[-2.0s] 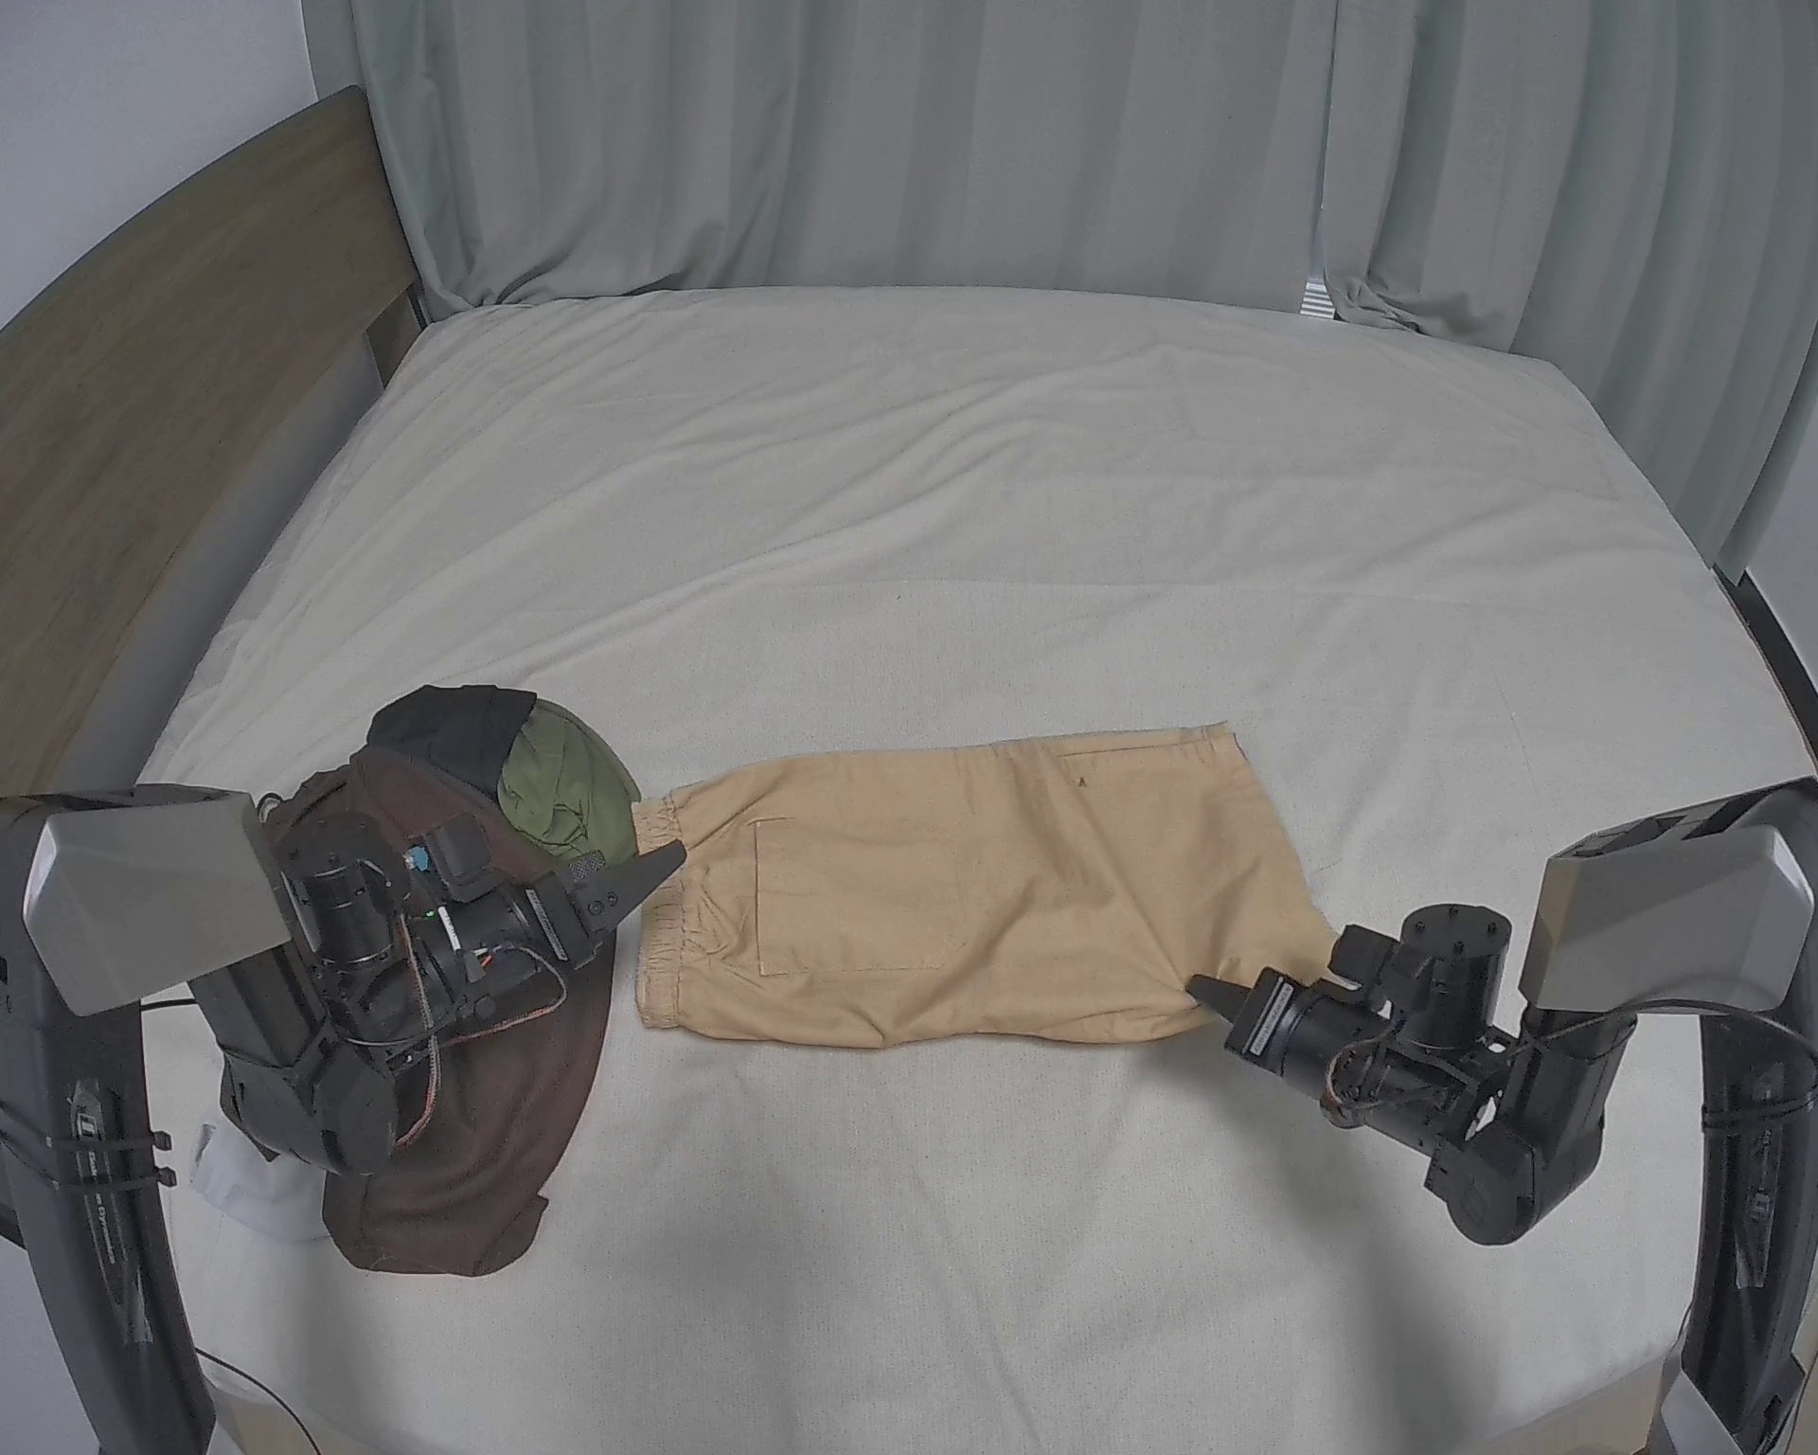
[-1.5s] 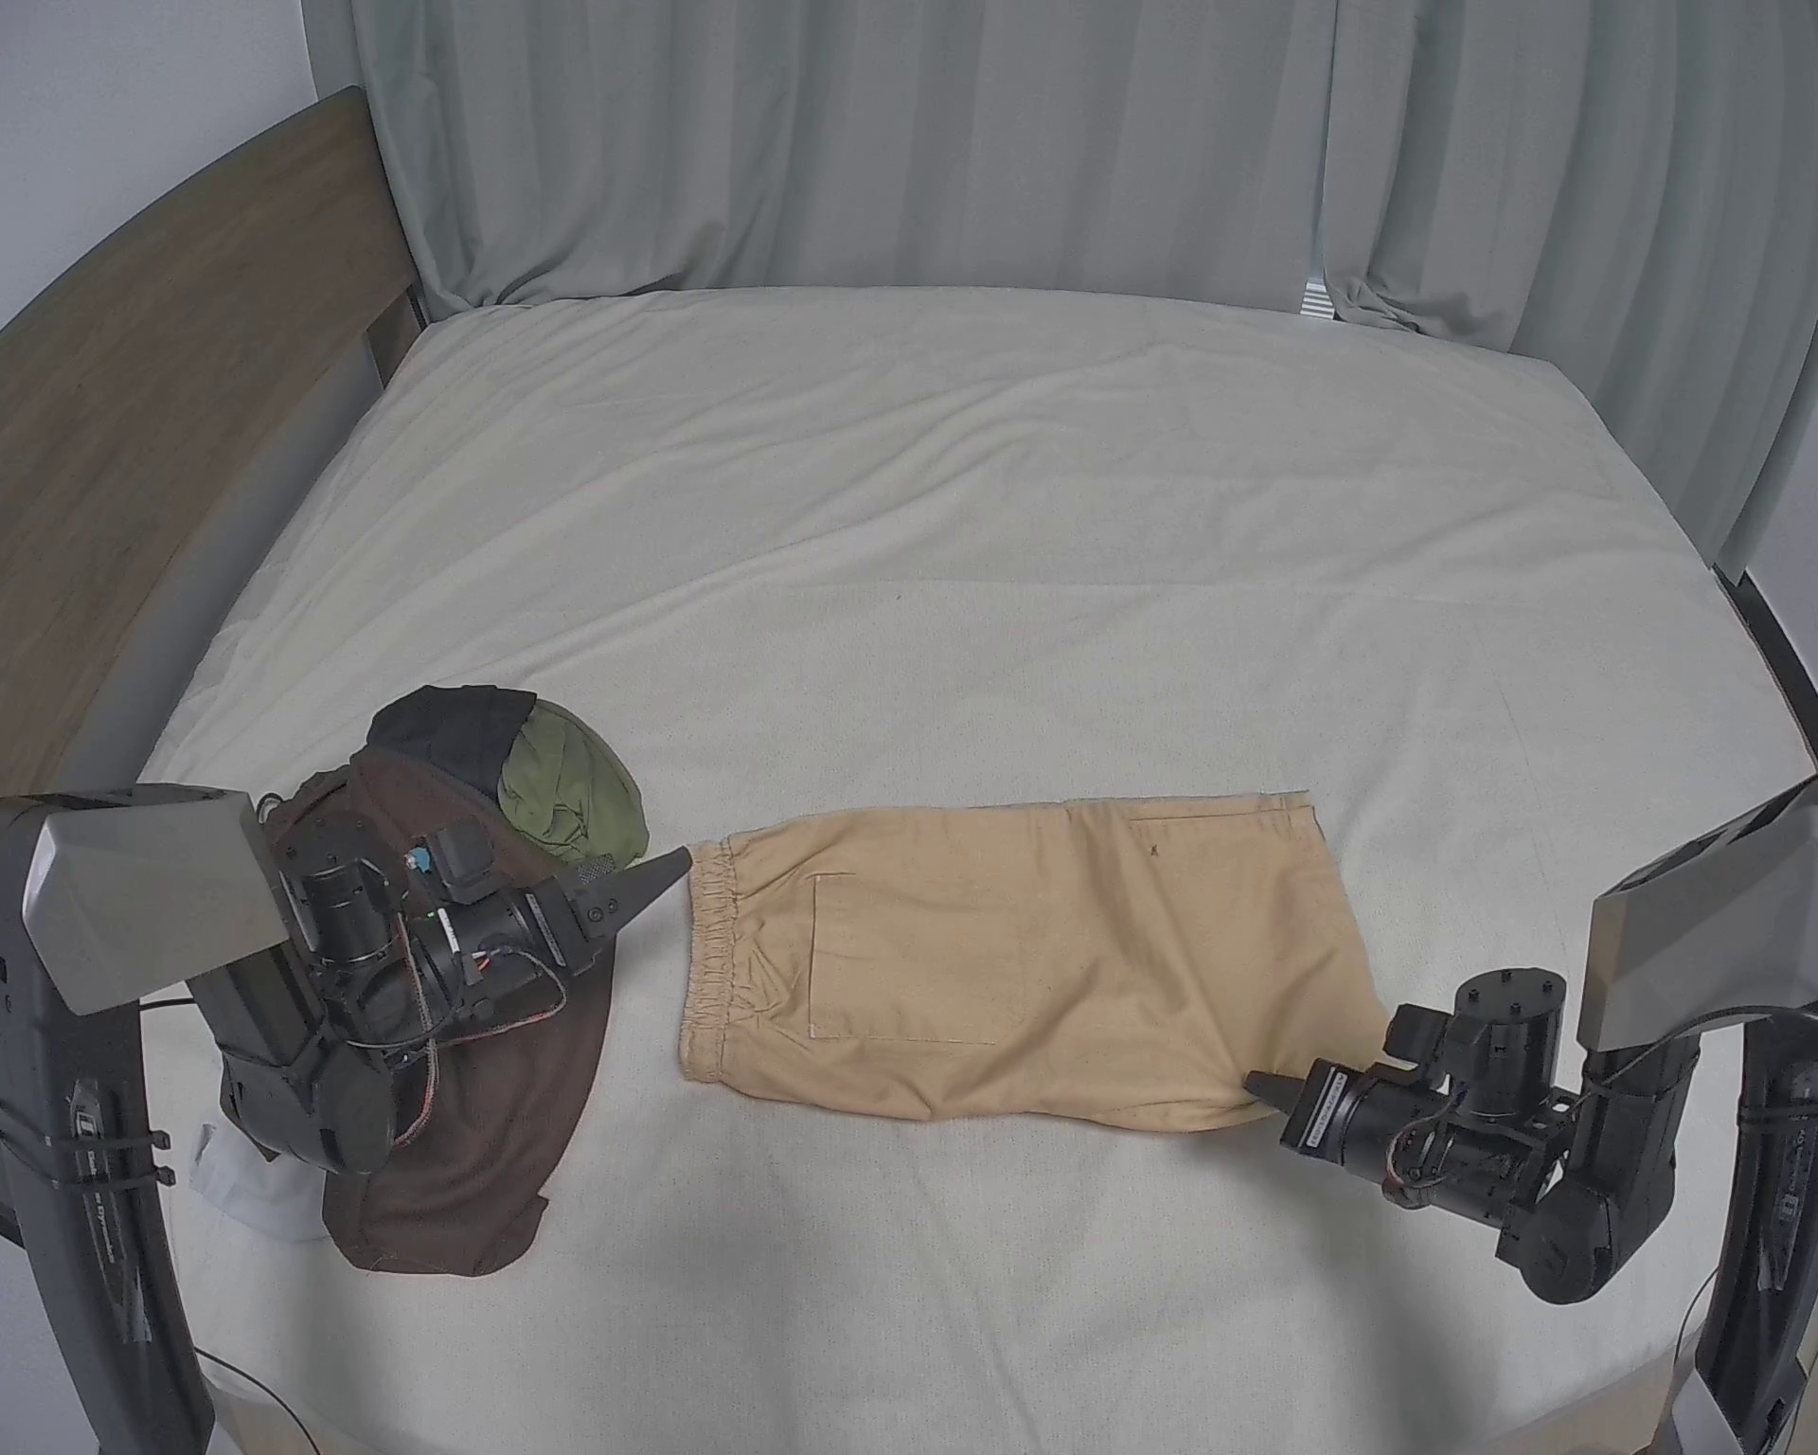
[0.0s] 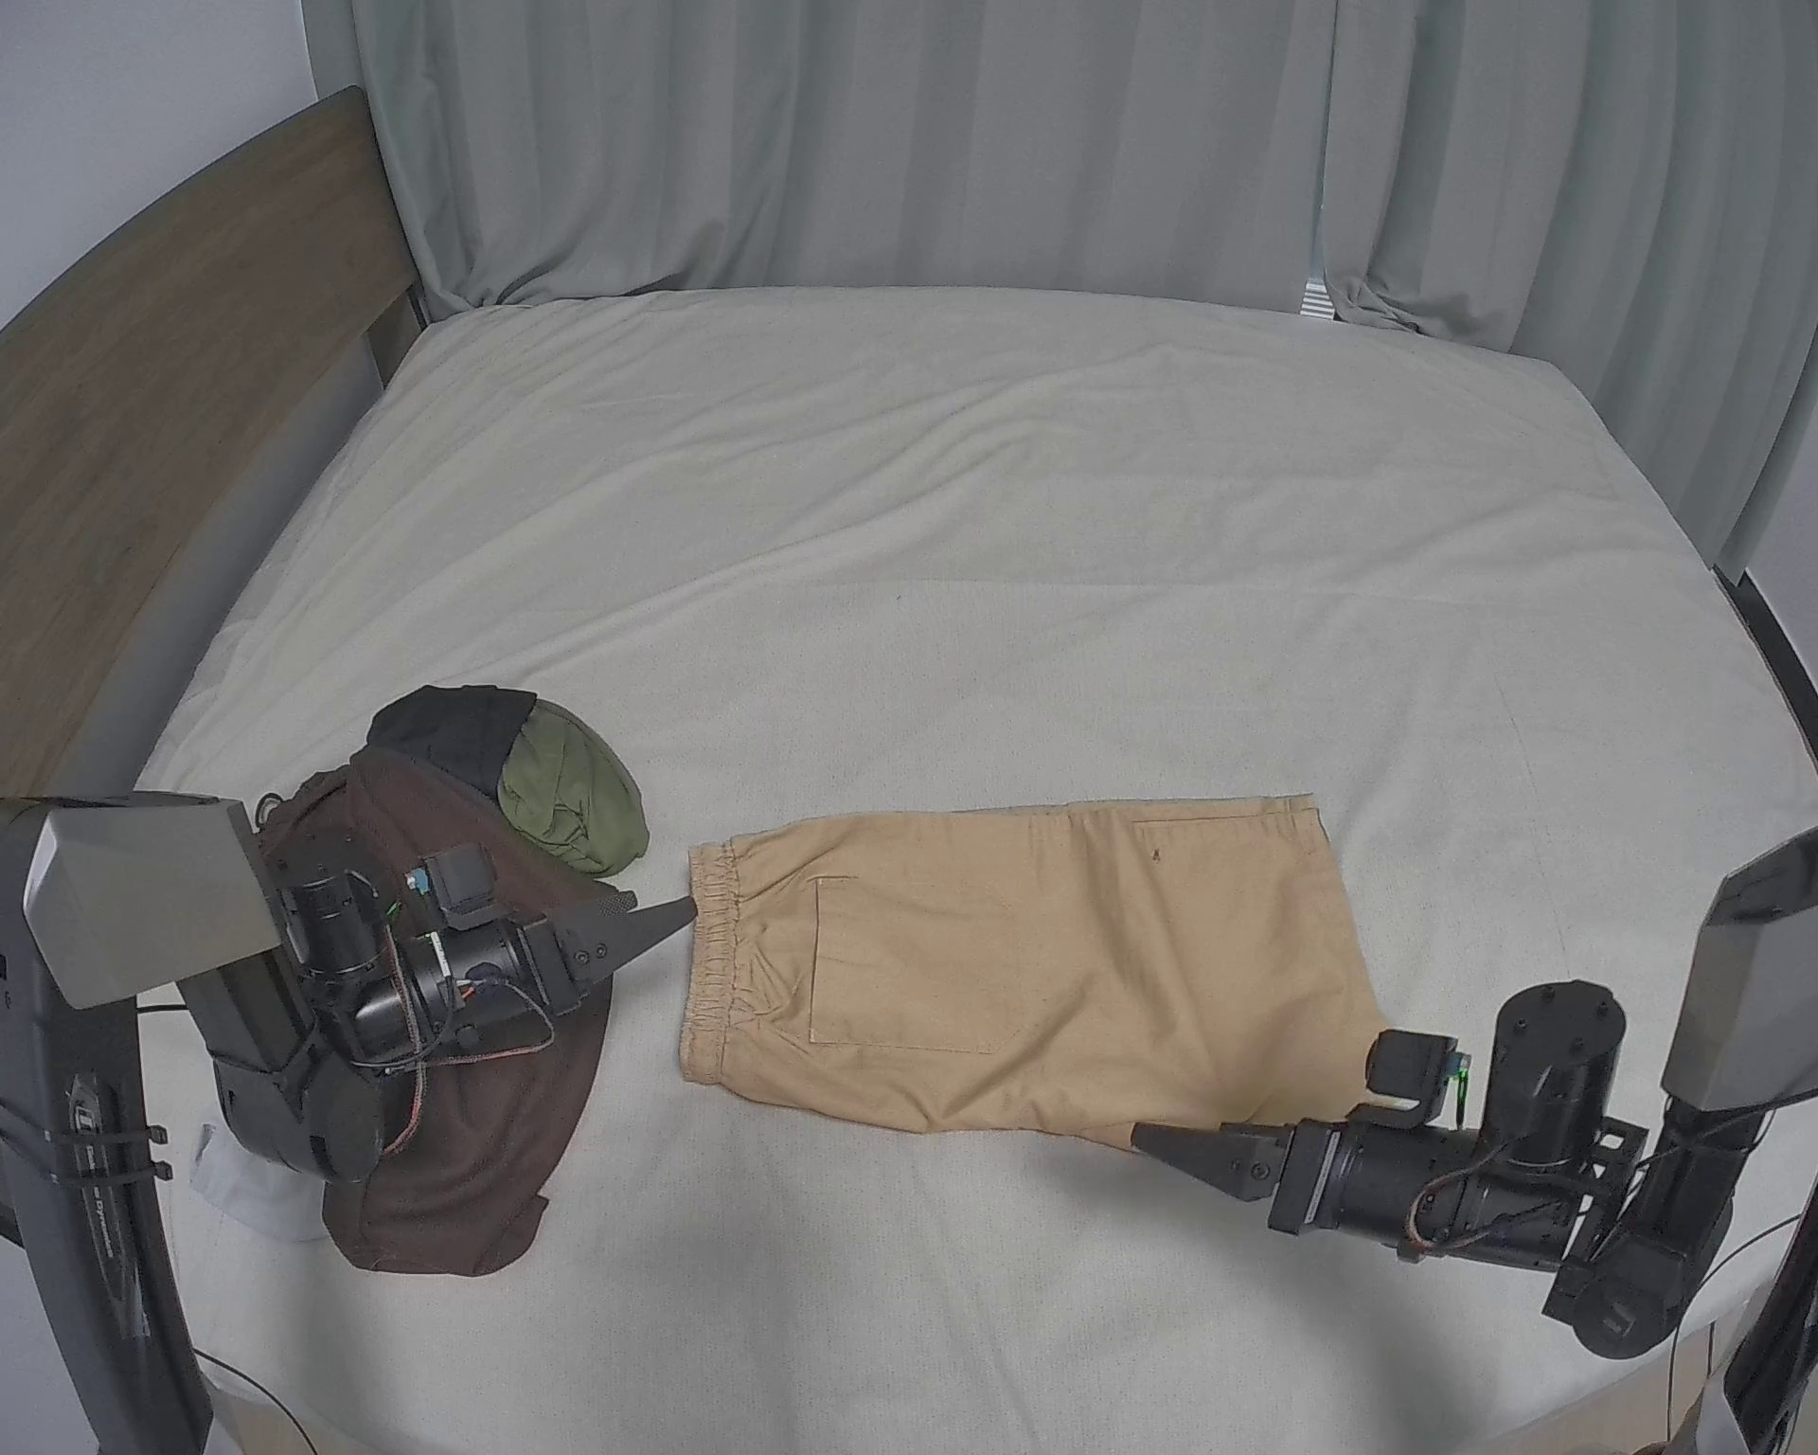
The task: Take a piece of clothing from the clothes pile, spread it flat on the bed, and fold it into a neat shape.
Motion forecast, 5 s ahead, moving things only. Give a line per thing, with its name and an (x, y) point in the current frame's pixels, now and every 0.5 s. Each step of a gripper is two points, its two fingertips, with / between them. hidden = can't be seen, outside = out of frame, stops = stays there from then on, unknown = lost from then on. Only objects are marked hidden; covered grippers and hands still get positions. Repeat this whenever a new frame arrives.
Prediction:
tan shorts: (1048, 975) (1048, 975) (1048, 975) (1048, 975) (1048, 975) (1048, 975) (1048, 975) (1047, 975) (1028, 979) (986, 990) (943, 996)
robot's left gripper: (631, 895)/(688, 906) (627, 893)/(684, 904) (637, 917)/(695, 928) (670, 954)/(729, 964) (683, 1012)/(749, 1016) (723, 1053)/(791, 1040) (751, 1013)/(813, 982) (772, 997)/(793, 987) (747, 993)/(761, 991) (672, 990)/(686, 989) (619, 961)/(634, 960)
robot's right gripper: (1141, 1127)/(1226, 1124) (1227, 971)/(1283, 973) (1293, 898)/(1341, 912) (1308, 858)/(1359, 869) (1314, 844)/(1363, 856) (1314, 842)/(1363, 855) (1307, 853)/(1357, 864) (1304, 858)/(1355, 868) (1295, 875)/(1348, 883) (1280, 906)/(1339, 908) (1265, 923)/(1326, 923)

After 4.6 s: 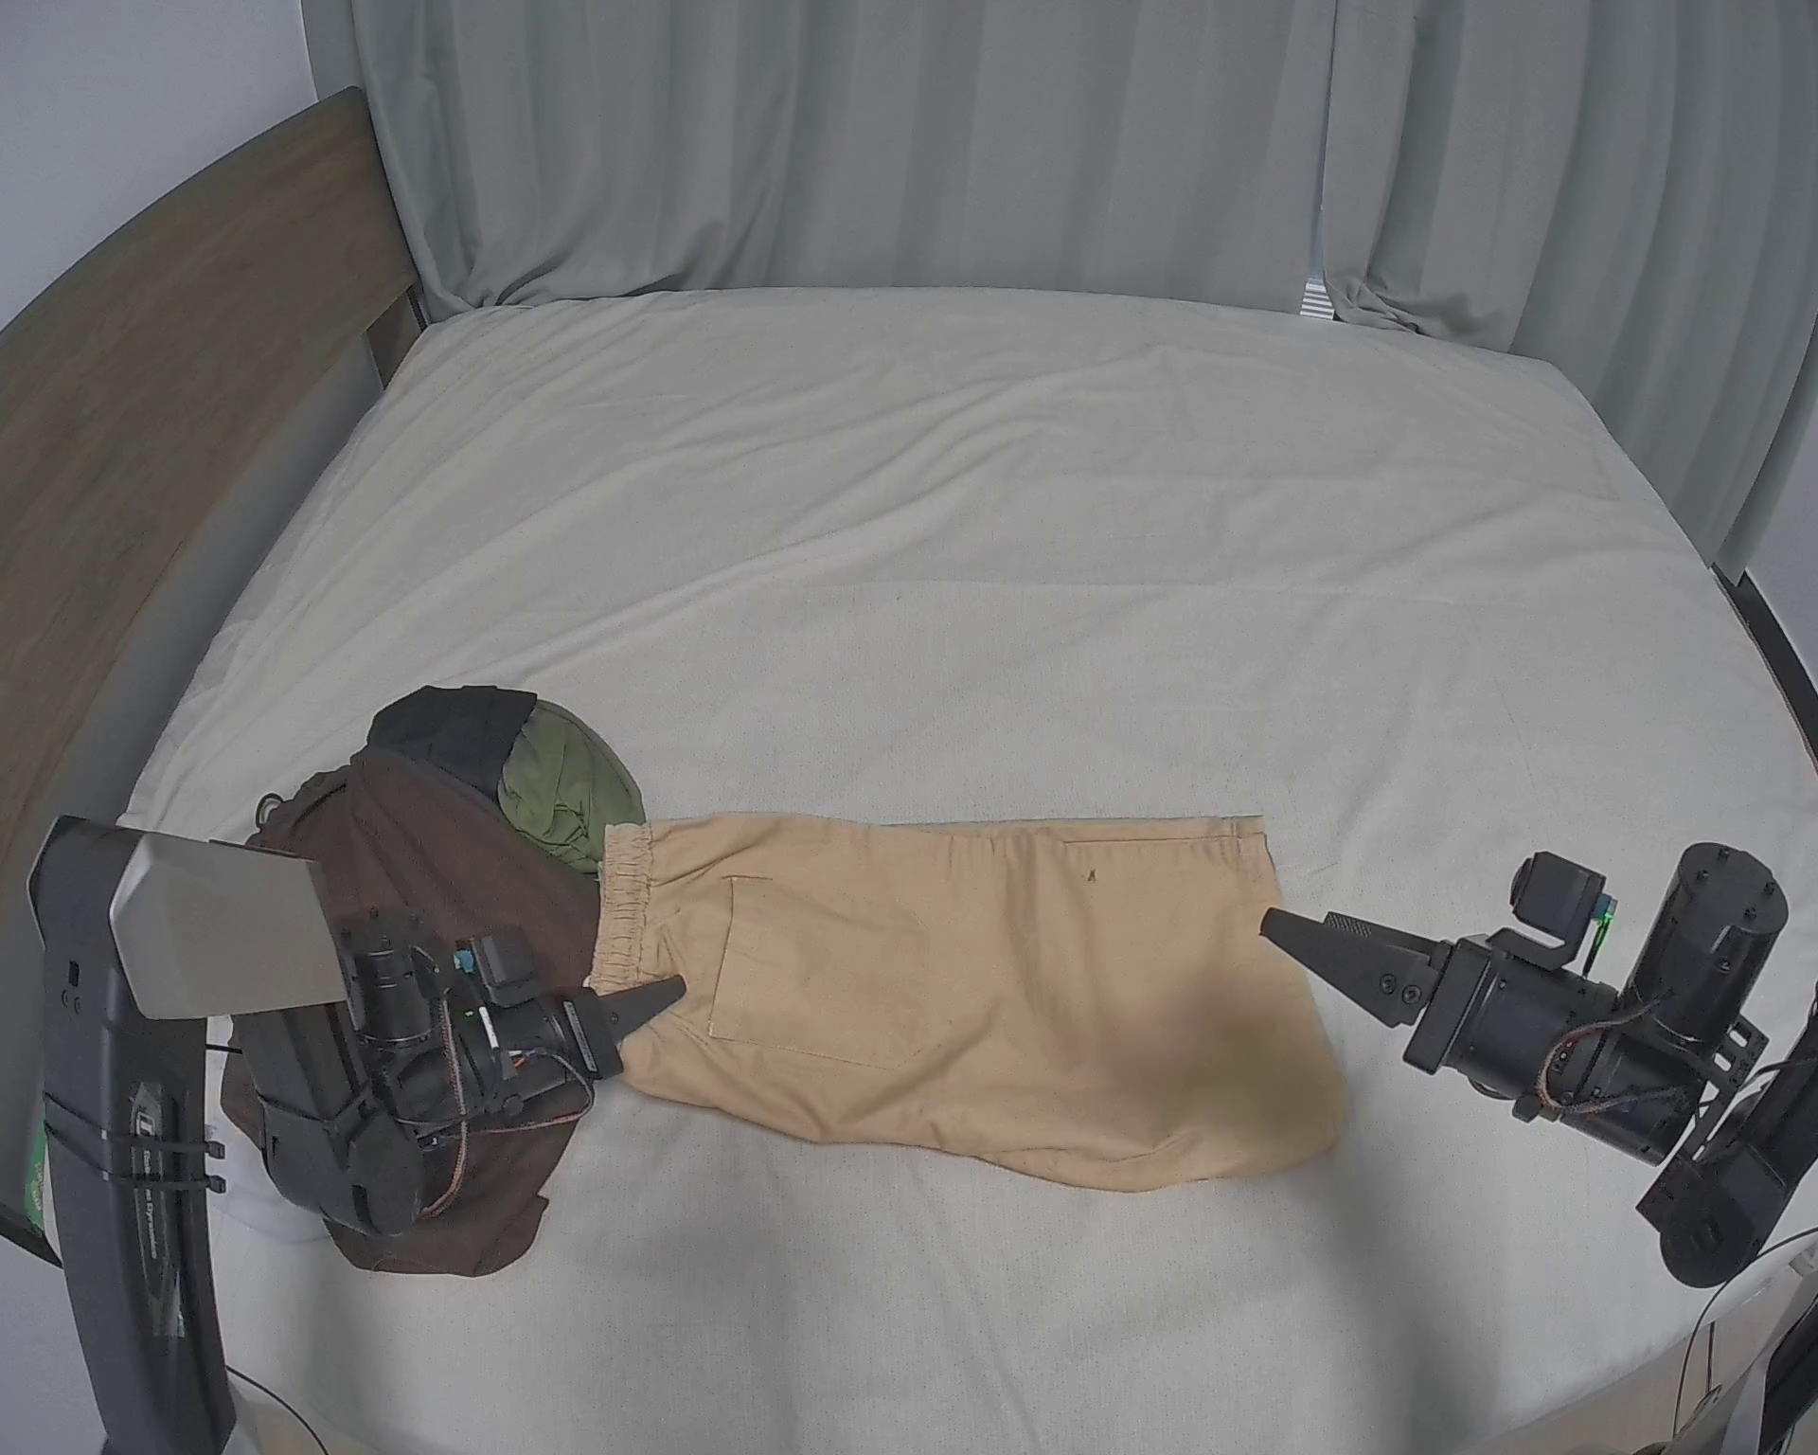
tan shorts: (977, 992) (935, 997) (915, 999) (932, 1003) (958, 999) (983, 995) (1010, 997) (1031, 998) (1044, 1001) stops
robot's left gripper: (661, 981)/(675, 981) (607, 957)/(622, 956) (581, 944)/(595, 944) (666, 942)/(681, 945) (760, 928)/(776, 933) (839, 914)/(855, 919) (914, 931)/(930, 938) (981, 942)/(998, 948) (1036, 972)/(1052, 979) (1059, 991)/(1076, 998) (1025, 950)/(1114, 983)

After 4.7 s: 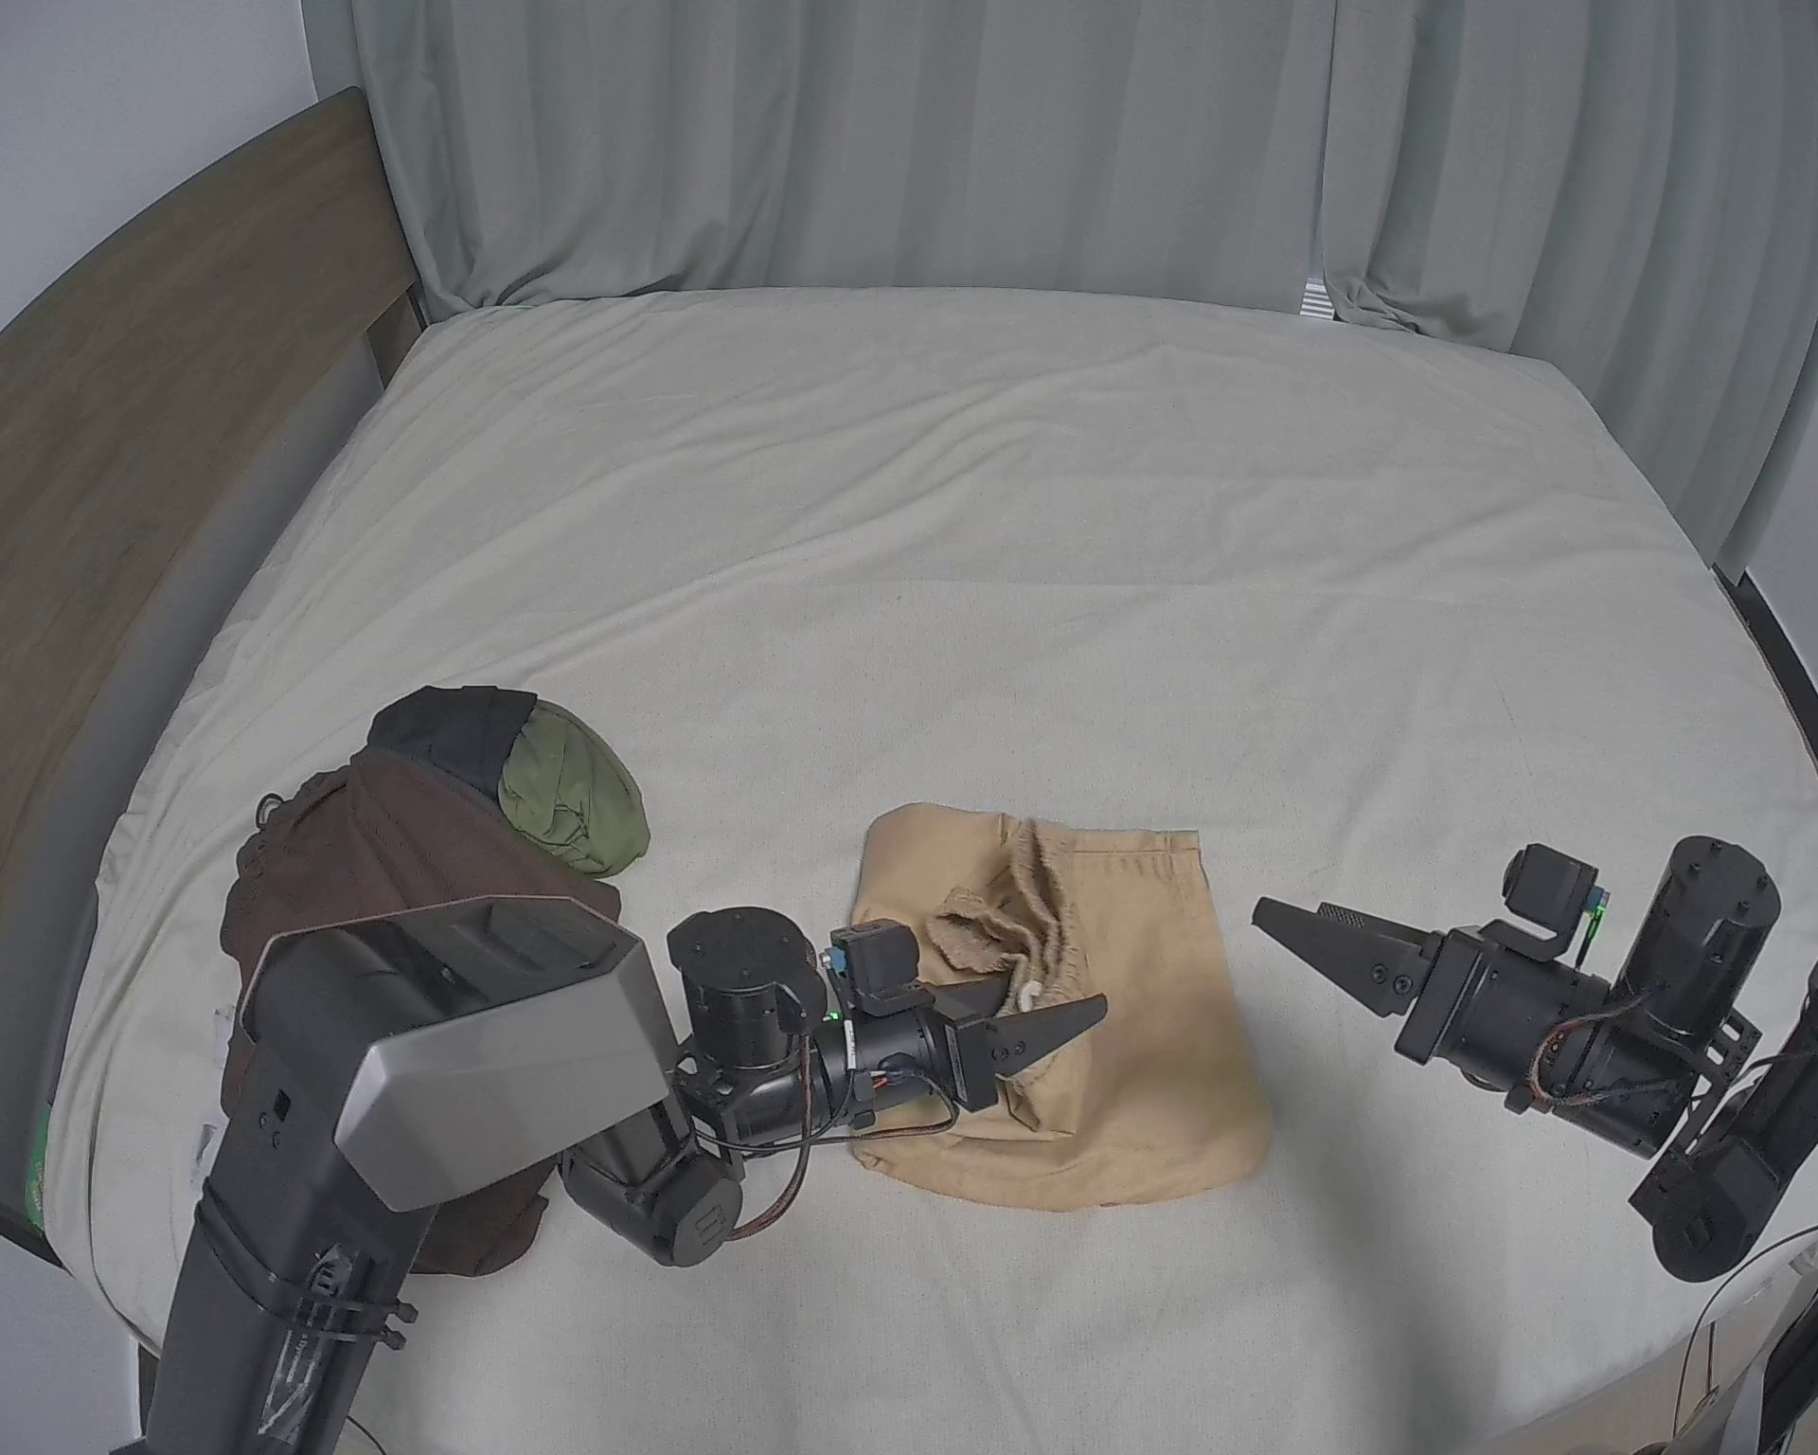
robot's left gripper: (1042, 978)/(1094, 1000) (1021, 941)/(1110, 974) (936, 925)/(1027, 959) (753, 879)/(837, 918) (714, 868)/(797, 911) (697, 851)/(779, 893) (698, 853)/(779, 896) (701, 858)/(782, 901) stops
robot's right gripper: (1267, 901)/(1328, 904) (1268, 902)/(1328, 904) (1237, 975)/(1309, 980) (1192, 1070)/(1272, 1089) (1159, 1033)/(1233, 1081) (1136, 1015)/(1199, 1068) (1178, 1031)/(1188, 1040) (1207, 1055)/(1218, 1061) (1188, 1041)/(1260, 1076) (1206, 1072)/(1294, 1097) (1179, 1071)/(1259, 1112)

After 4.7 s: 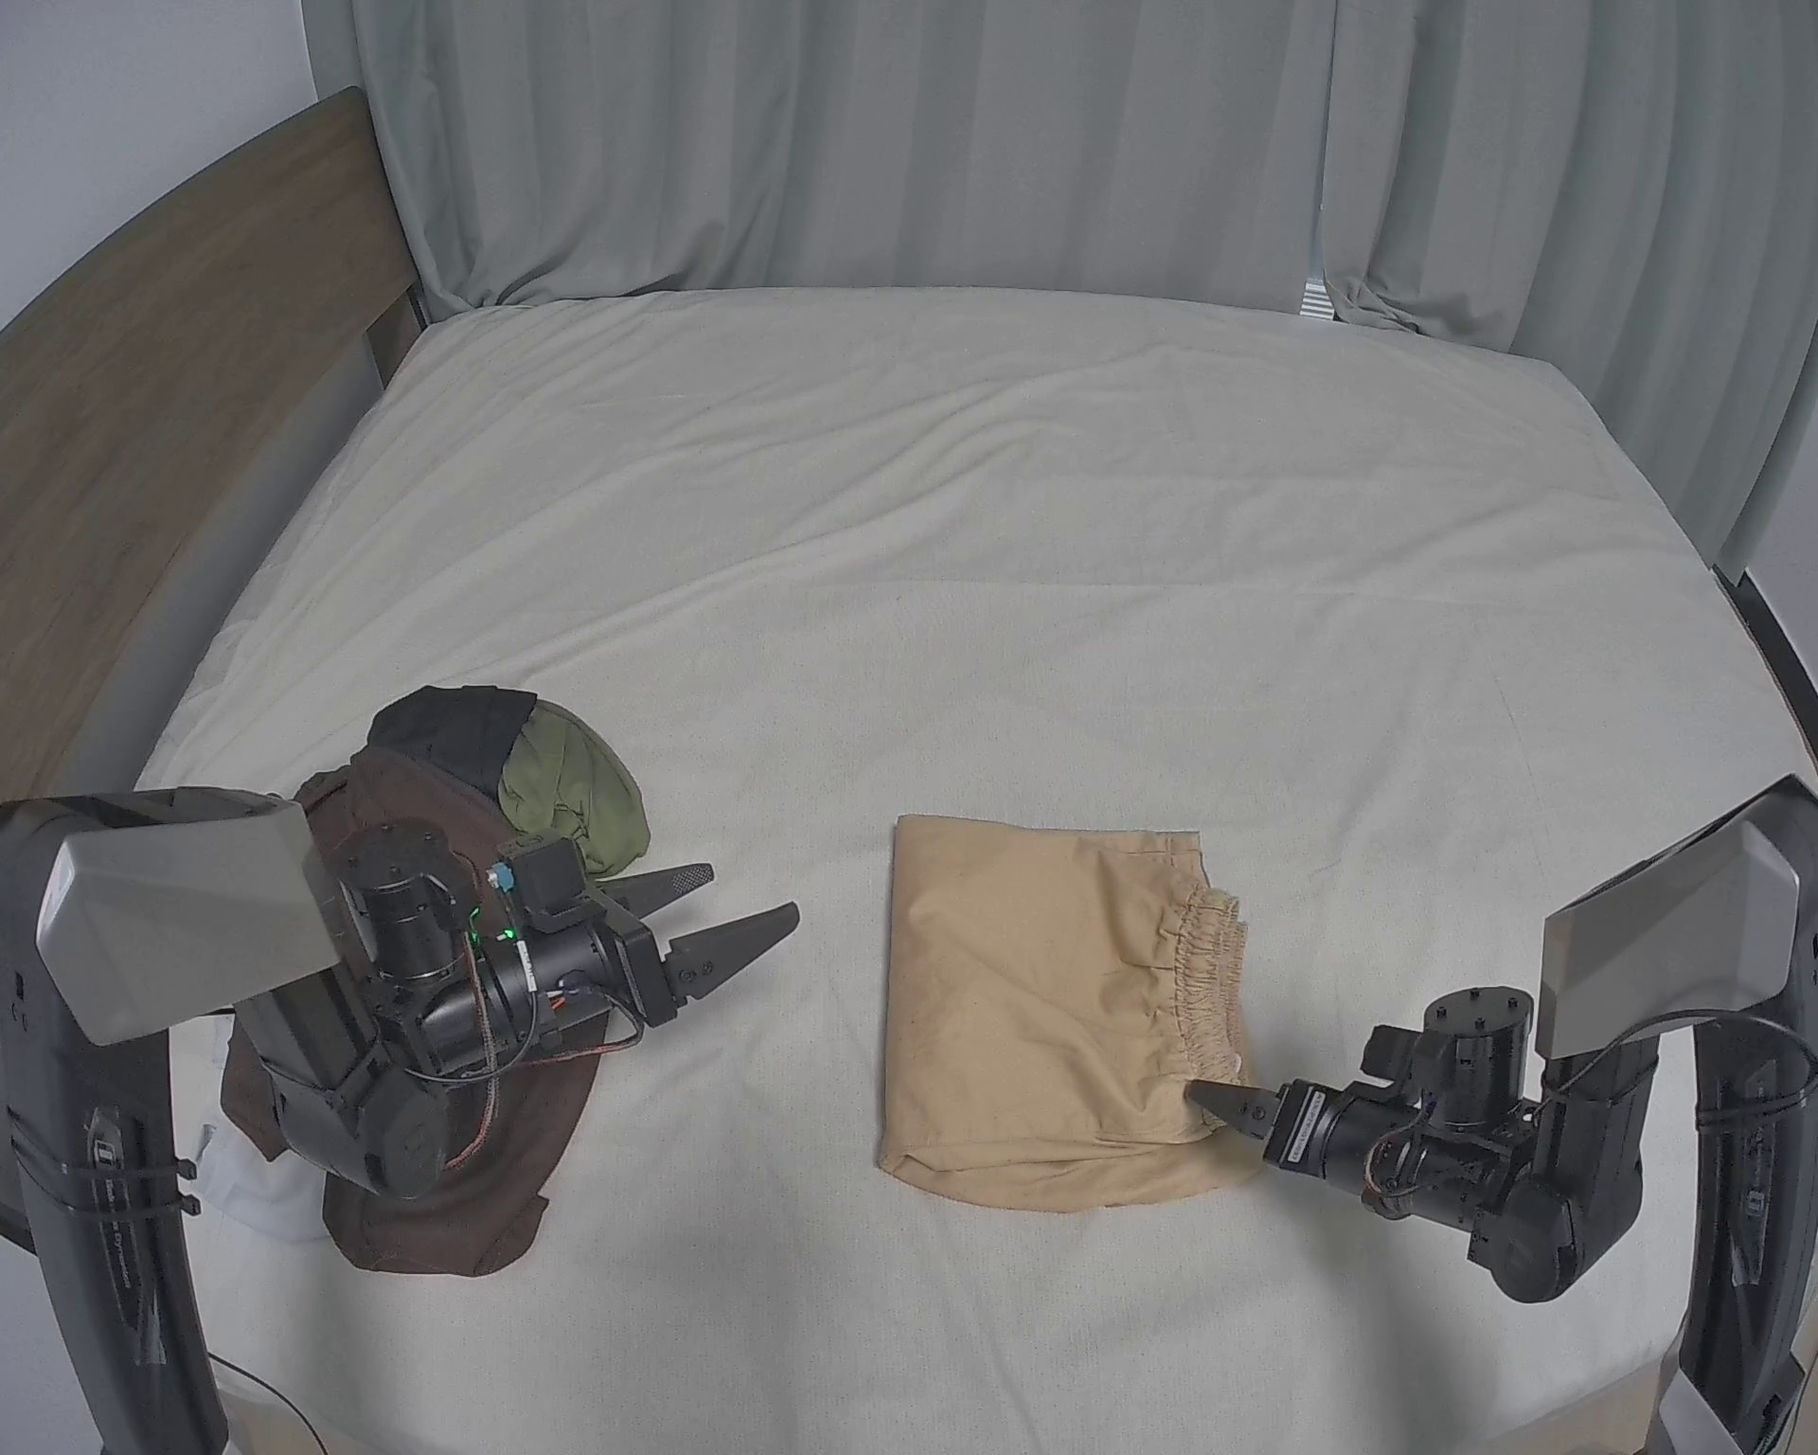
tan shorts: (1062, 1015) (1061, 1012) (1060, 1010) (1057, 1007) (1052, 1001) (1053, 972) (1056, 936) (1059, 900) (1058, 841) (1052, 786) (1027, 764)
robot's left gripper: (708, 868)/(789, 911) (708, 869)/(789, 912) (710, 870)/(791, 914) (710, 871)/(792, 914) (709, 867)/(790, 910) (698, 865)/(775, 913) (686, 848)/(762, 898) stops
robot's right gripper: (1199, 1082)/(1287, 1107) (1140, 1061)/(1215, 1113) (1124, 1048)/(1198, 1101) (1158, 1080)/(1167, 1087) (1158, 1066)/(1167, 1073) (1126, 1041)/(1136, 1046) (1132, 961)/(1141, 966) (1135, 827)/(1142, 833) (1127, 722)/(1133, 729) (1135, 688)/(1139, 695) (1101, 667)/(1106, 673)

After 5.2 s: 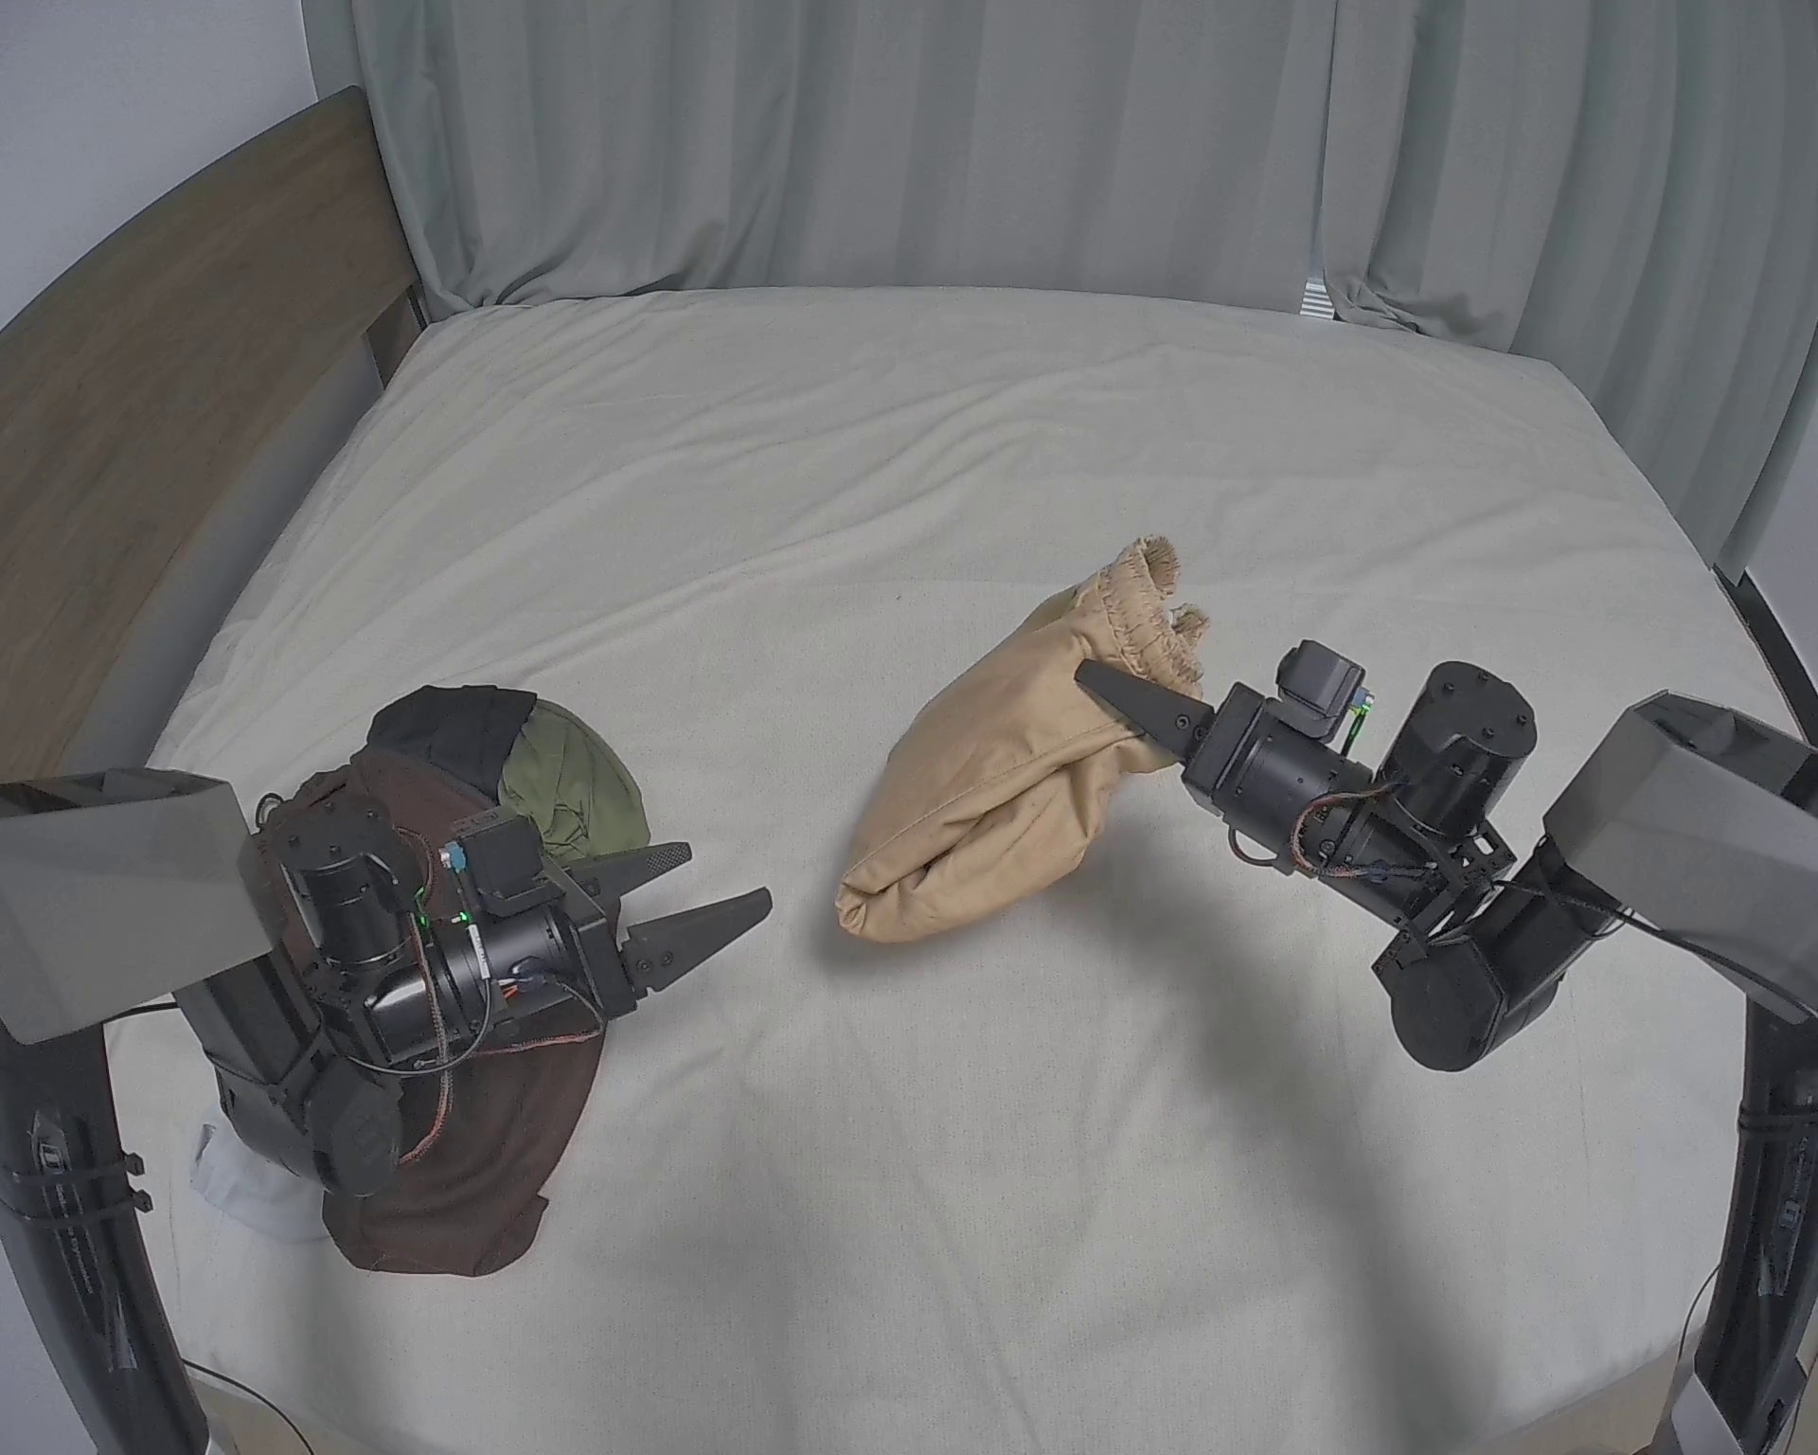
tan shorts: (1017, 756) (1003, 730) (991, 656) (1003, 780) (1017, 822) (1027, 834) stops
robot's right gripper: (1090, 663)/(1094, 669) (1067, 641)/(1072, 647) (1061, 564)/(1065, 570) (1069, 727)/(1074, 732) (1099, 817)/(1104, 822) (1096, 811)/(1134, 845) (1082, 949)/(1143, 974) (1034, 910)/(1096, 930) (1048, 739)/(1095, 778) (1073, 811)/(1122, 844) (1066, 867)/(1118, 895)

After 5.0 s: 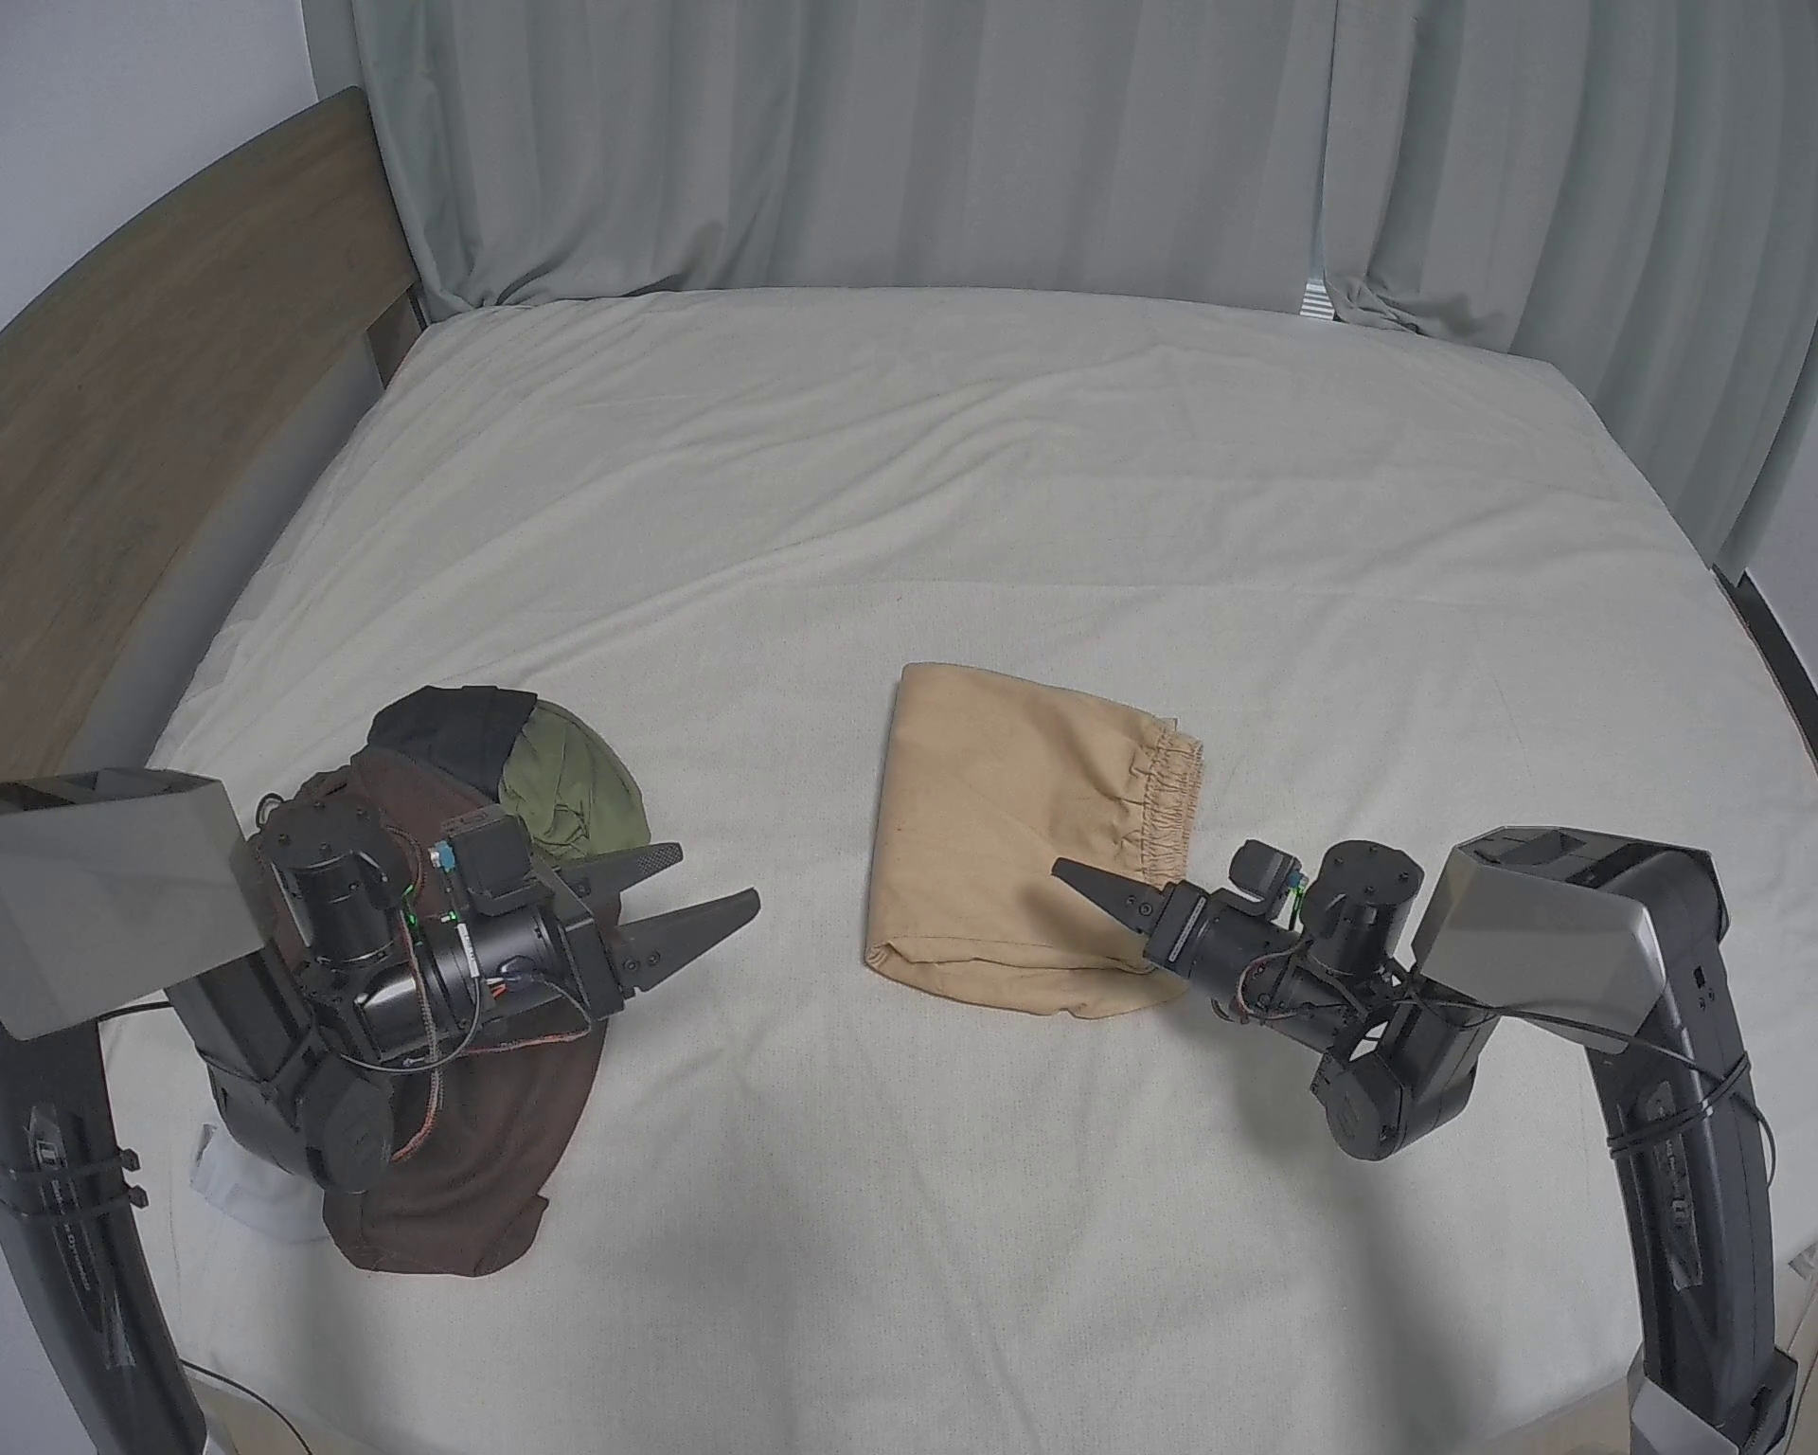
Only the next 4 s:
robot's left gripper: (676, 849)/(750, 898) (680, 830)/(745, 885) (735, 808)/(791, 935) (629, 889)/(646, 1201) (337, 986)/(325, 1330) (247, 1261)/outside (107, 1195)/(239, 1313) (74, 1201)/(209, 1292) (76, 1211)/(205, 1287)
robot's right gripper: (1066, 867)/(1118, 895) (1094, 799)/(1147, 830) (1284, 767)/(1379, 738) (1636, 792)/(1704, 745) (1776, 1096)/outside (1725, 1197)/(1814, 1130) (1721, 1207)/(1813, 1146) stops

